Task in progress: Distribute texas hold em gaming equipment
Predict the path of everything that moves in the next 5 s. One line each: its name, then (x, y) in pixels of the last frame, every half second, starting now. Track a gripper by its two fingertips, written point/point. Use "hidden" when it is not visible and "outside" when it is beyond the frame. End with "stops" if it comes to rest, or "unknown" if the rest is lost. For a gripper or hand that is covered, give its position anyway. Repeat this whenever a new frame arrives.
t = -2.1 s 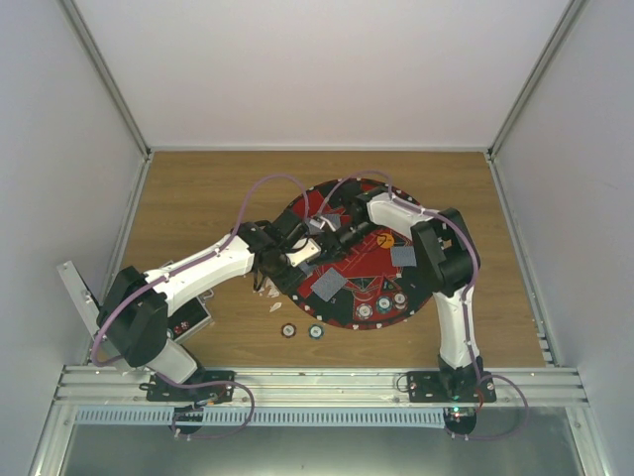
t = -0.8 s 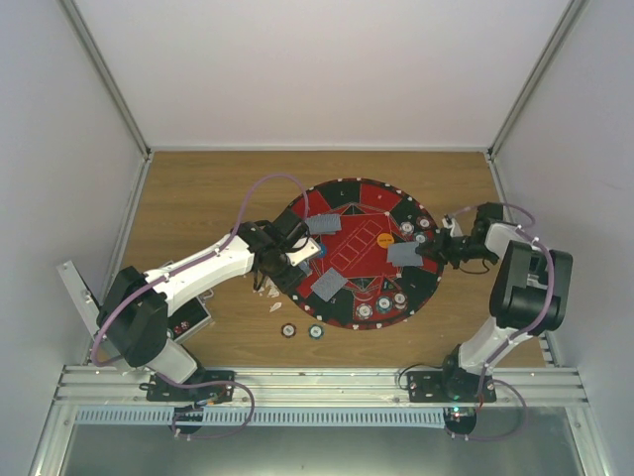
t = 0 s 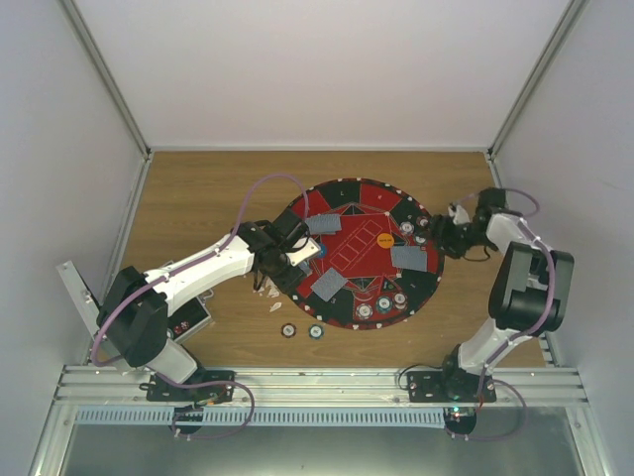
blue-backed playing card: (298, 269) (298, 269) (298, 269) (298, 269) (298, 269) (302, 267) (320, 258) (336, 261) (325, 283) stops
robot's right gripper: (415, 233)/(430, 246) (319, 248)/(330, 253) (306, 265)/(314, 269) (301, 270)/(307, 274) (303, 269)/(309, 272) (307, 265)/(309, 266) (316, 257)/(316, 257) (345, 255)/(345, 255) (333, 275)/(337, 275) (320, 255)/(333, 256) (300, 264)/(310, 265)

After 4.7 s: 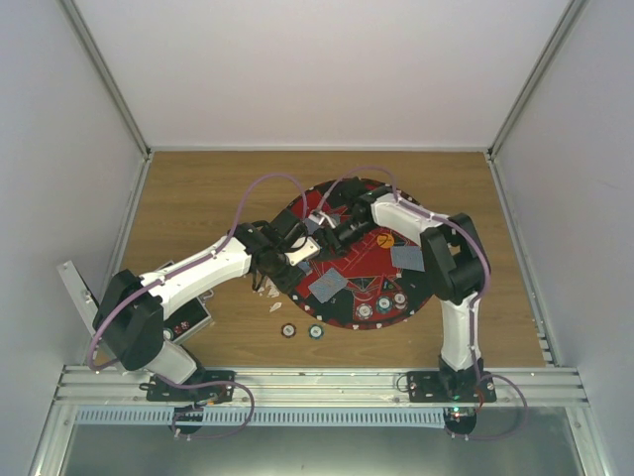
queen playing card: (298, 269) (298, 269) (298, 269) (298, 269) (298, 269) (298, 268) (304, 264) (329, 248) (346, 237) hidden hidden
robot's right gripper: (303, 259)/(313, 261) (299, 266)/(307, 267) (303, 264)/(311, 264) (307, 258)/(312, 259) (302, 268)/(306, 269) (305, 270)/(308, 270) (308, 267)/(308, 267) (332, 252)/(332, 252) (356, 225)/(356, 225) (351, 230)/(351, 230) (340, 247)/(340, 247)

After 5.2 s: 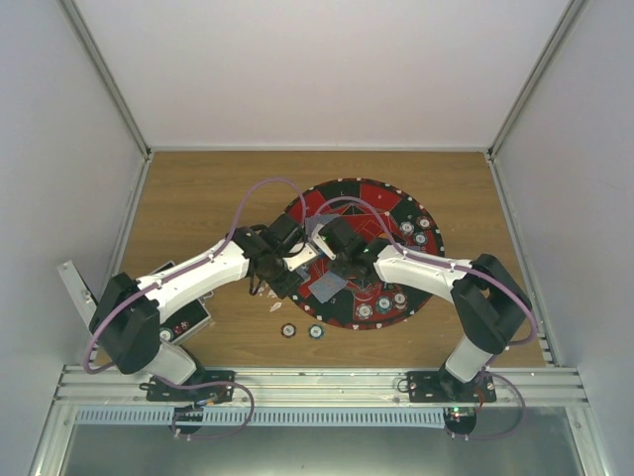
robot's right gripper: (338, 253)/(338, 253) (340, 253)/(340, 253) (350, 227)/(350, 227) (343, 245)/(343, 245) (342, 265)/(344, 261) (342, 266)/(356, 248) (345, 251)/(364, 247) (343, 255)/(361, 255) (333, 246)/(349, 245) (334, 243)/(352, 241) (303, 254)/(317, 248)

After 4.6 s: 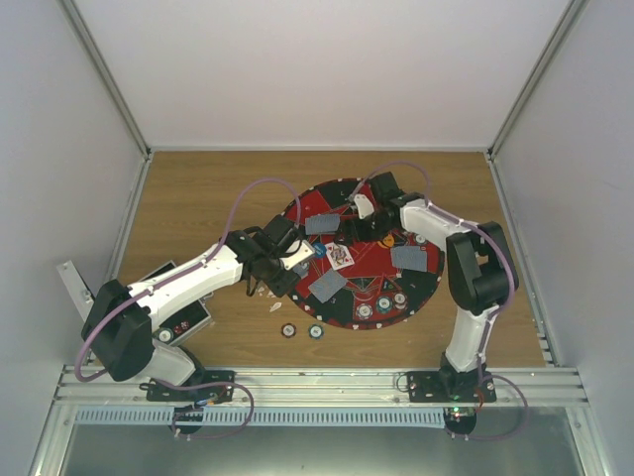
hearts playing card: (295, 272) (295, 272) (295, 272) (301, 268) (313, 257) (353, 216) hidden hidden hidden (346, 257) (346, 257)
robot's right gripper: (334, 242)/(354, 237) (297, 262)/(309, 257) (296, 271)/(305, 268) (304, 264)/(309, 263) (309, 263)/(309, 263) (367, 207)/(367, 207) (355, 227)/(355, 227) (344, 257)/(344, 257) (336, 267)/(343, 254) (327, 236)/(342, 228) (302, 264)/(312, 263)

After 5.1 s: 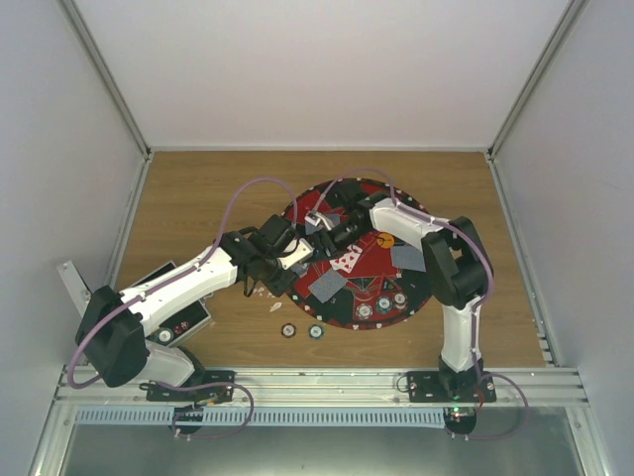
red ten playing card: (294, 272) (295, 271) (300, 268) (310, 260) (332, 241) hidden hidden hidden hidden hidden (354, 256)
robot's right gripper: (299, 262)/(309, 261) (295, 270)/(304, 270) (306, 263)/(312, 263) (306, 262)/(307, 262) (332, 242)/(332, 242) (376, 209)/(376, 209) (367, 229)/(367, 229) (353, 249)/(353, 249) (348, 261)/(349, 259) (345, 258)/(355, 246) (328, 240)/(344, 232)

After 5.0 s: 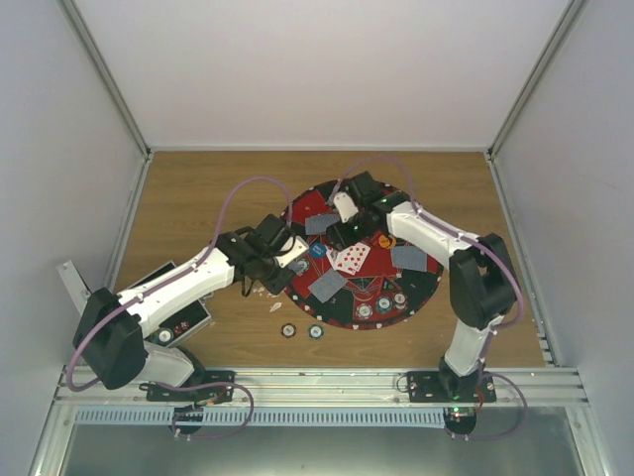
deck of blue-backed cards: (289, 268) (284, 262) (284, 262) (284, 262) (284, 262) (284, 263) (283, 263) (279, 261) (274, 258) stops
dark triangular marker: (388, 285) (388, 285) (388, 285) (388, 285) (388, 284) (388, 284) (384, 280) (365, 257) (337, 259) (318, 261) (317, 258)
robot's left gripper: (275, 266)/(289, 280) (270, 263)/(284, 275) (270, 263)/(284, 276) (271, 263)/(285, 276) (271, 264)/(285, 277) (271, 264)/(285, 277) (271, 264)/(285, 277) (266, 262)/(281, 273) (260, 259)/(275, 269) stops
robot's right gripper: (327, 244)/(343, 235) (359, 267)/(383, 260) (382, 279)/(410, 282) (379, 281)/(405, 284) (380, 284)/(405, 288) (378, 287)/(402, 290) (381, 284)/(403, 287) (361, 256)/(382, 255) (314, 261)/(332, 252) (314, 267)/(332, 258) (311, 262)/(331, 252)

